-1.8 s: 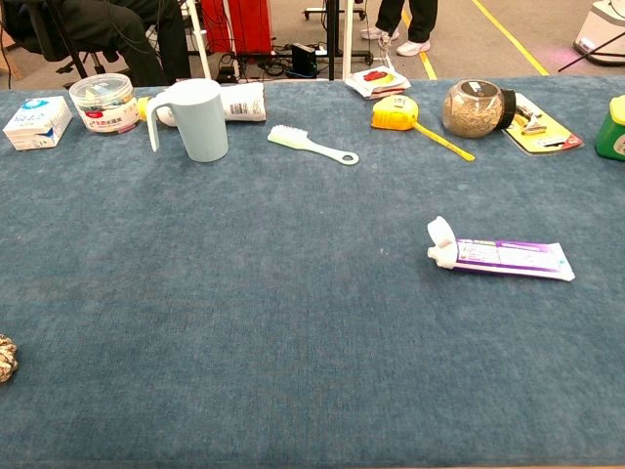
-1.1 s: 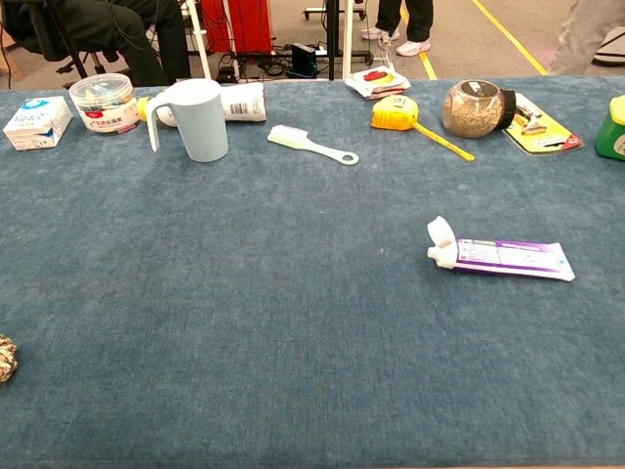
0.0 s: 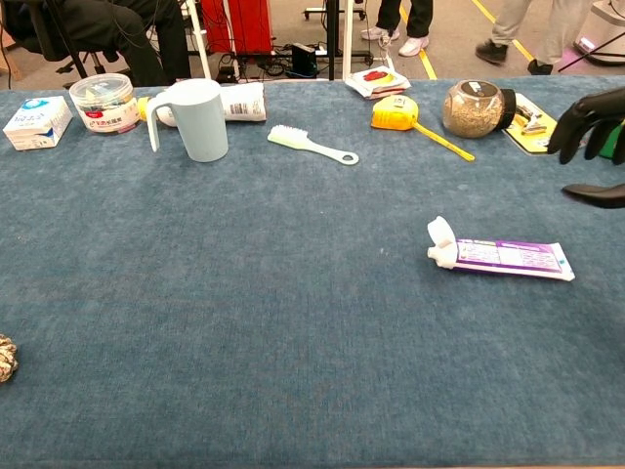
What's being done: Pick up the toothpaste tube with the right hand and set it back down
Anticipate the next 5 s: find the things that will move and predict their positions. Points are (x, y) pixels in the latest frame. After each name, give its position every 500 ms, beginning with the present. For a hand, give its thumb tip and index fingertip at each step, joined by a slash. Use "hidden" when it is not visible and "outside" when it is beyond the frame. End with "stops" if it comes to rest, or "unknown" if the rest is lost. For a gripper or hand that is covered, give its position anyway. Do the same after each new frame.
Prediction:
purple toothpaste tube: (501, 258) (501, 258) (501, 258) (501, 258) (501, 258) (500, 256) (501, 252) (504, 240) (499, 219) (484, 207) (466, 199)
right robot hand: (563, 190)/(550, 151) (509, 222)/(501, 181) (497, 247)/(494, 207) (489, 260)/(490, 223) (487, 269)/(492, 237) (486, 270)/(493, 237) (484, 268)/(491, 234) (482, 255)/(490, 218) (473, 234)/(483, 195) (458, 224)/(468, 183) (442, 217)/(454, 175)

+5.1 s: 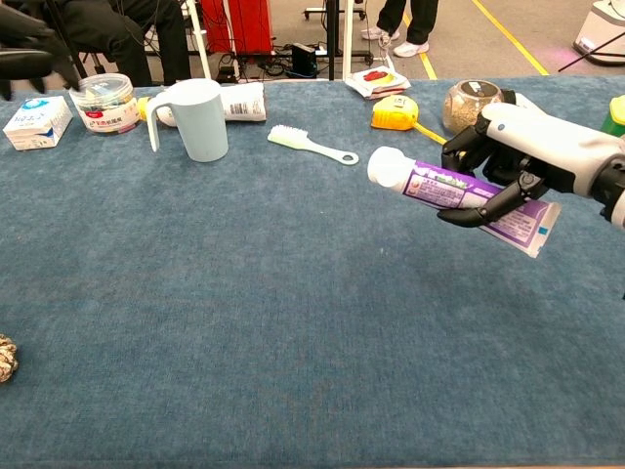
purple toothpaste tube: (463, 197) (451, 184) (450, 169) (449, 167) (444, 170) (436, 174) (449, 167) (454, 172) (428, 164) (412, 153) (409, 142)
right robot hand: (439, 215)/(451, 173) (425, 201)/(438, 159) (423, 185)/(439, 141) (419, 182)/(437, 137) (413, 186)/(431, 138) (405, 189)/(422, 141) (416, 183)/(436, 131) (421, 189)/(440, 136) (396, 179)/(418, 122) (380, 167)/(404, 109) (375, 156)/(400, 99)
left robot hand: (51, 64)/(77, 88) (179, 138)/(220, 55) (257, 149)/(287, 63) (321, 134)/(332, 59) (353, 120)/(347, 67) (369, 116)/(356, 75) (356, 112)/(341, 75) (350, 91)/(336, 72) (334, 29)/(360, 60) (356, 0)/(402, 53) (382, 0)/(425, 55)

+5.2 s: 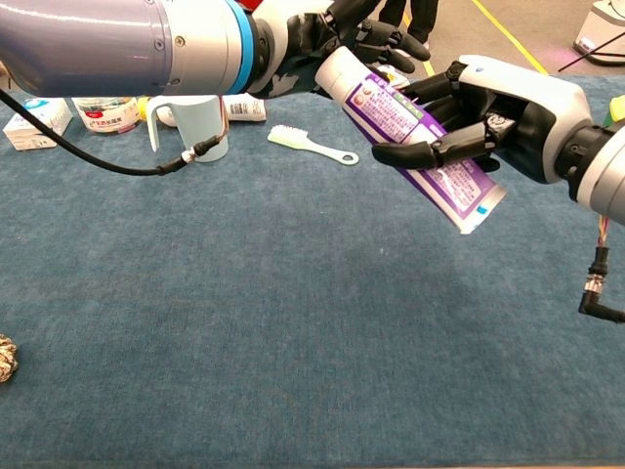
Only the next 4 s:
purple toothpaste tube: (408, 138) (417, 135) (440, 145) (462, 175) (454, 208) (410, 259) stops
right robot hand: (373, 150)/(398, 95) (376, 146)/(403, 87) (396, 154)/(419, 96) (423, 183)/(435, 132) (423, 216)/(418, 176) (430, 184)/(424, 139) (599, 91)/(621, 57) outside outside
left robot hand: (386, 0)/(428, 57) (389, 0)/(433, 57) (364, 0)/(402, 41) (279, 0)/(308, 9) (171, 0)/(203, 6) (107, 0)/(145, 19) outside outside outside

